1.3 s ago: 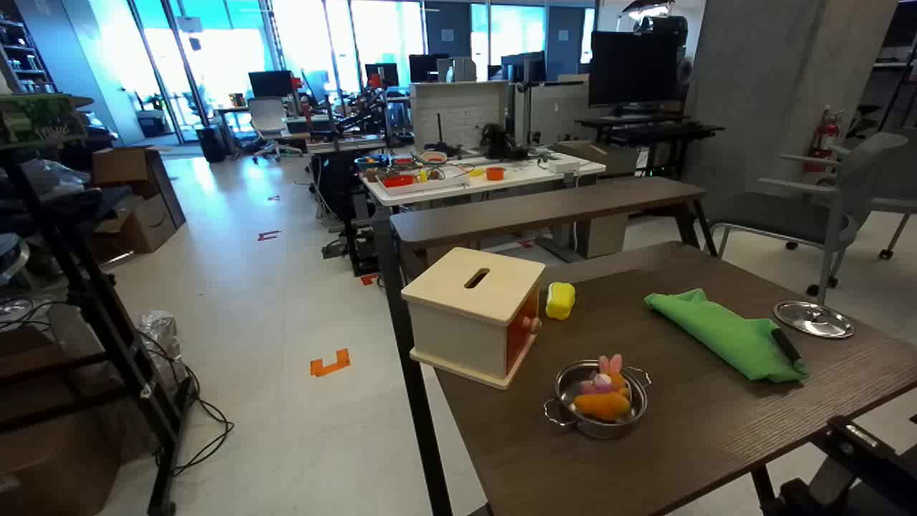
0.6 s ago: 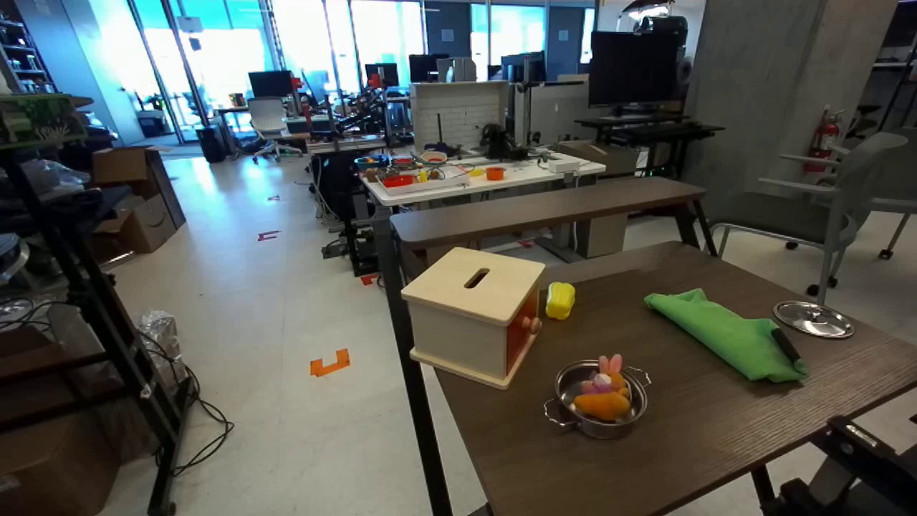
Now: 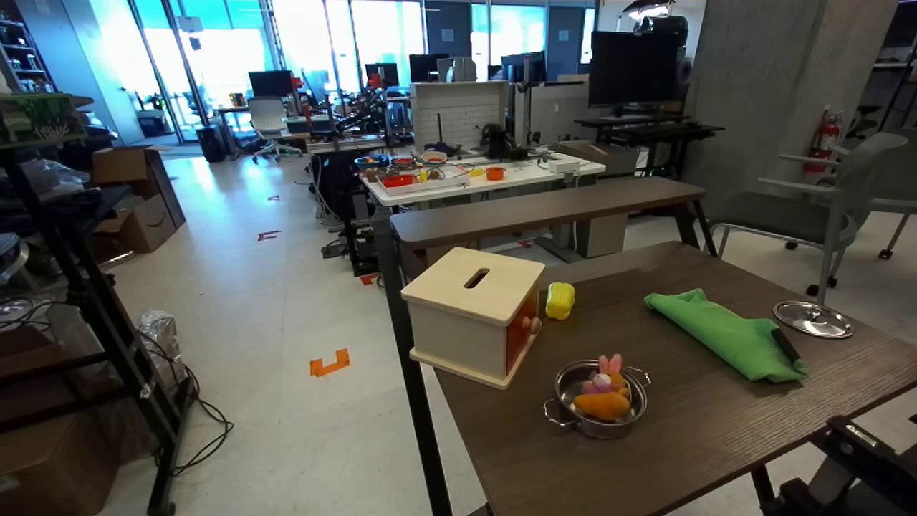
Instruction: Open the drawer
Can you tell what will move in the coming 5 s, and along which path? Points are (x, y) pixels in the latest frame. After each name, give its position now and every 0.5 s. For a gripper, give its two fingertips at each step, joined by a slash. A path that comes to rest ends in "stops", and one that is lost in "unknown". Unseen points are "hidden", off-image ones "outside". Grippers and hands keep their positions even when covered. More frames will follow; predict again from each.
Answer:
gripper: outside (813, 139)/(768, 161) (712, 218)/(680, 250) (647, 258)/(616, 291) (614, 283)/(587, 319) (593, 296)/(568, 333) (569, 308)/(545, 347) (559, 309)/(534, 348) (550, 321)/(533, 349) (544, 337)/(538, 346) (547, 344)/(545, 348)

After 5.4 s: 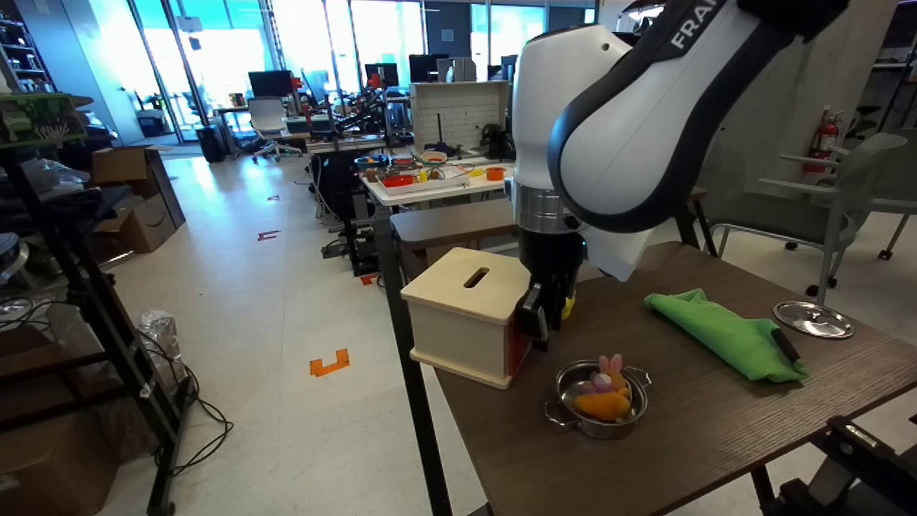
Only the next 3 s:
wooden drawer with red front: (486, 321) (486, 321) (488, 321) (493, 323) (512, 327) (533, 332) (540, 334)
gripper: (553, 329)/(541, 347) (551, 308)/(533, 335) (545, 323)/(538, 334) (547, 324)/(540, 335) (571, 329)/(564, 341) (595, 333)/(589, 346) (622, 317)/(606, 350)

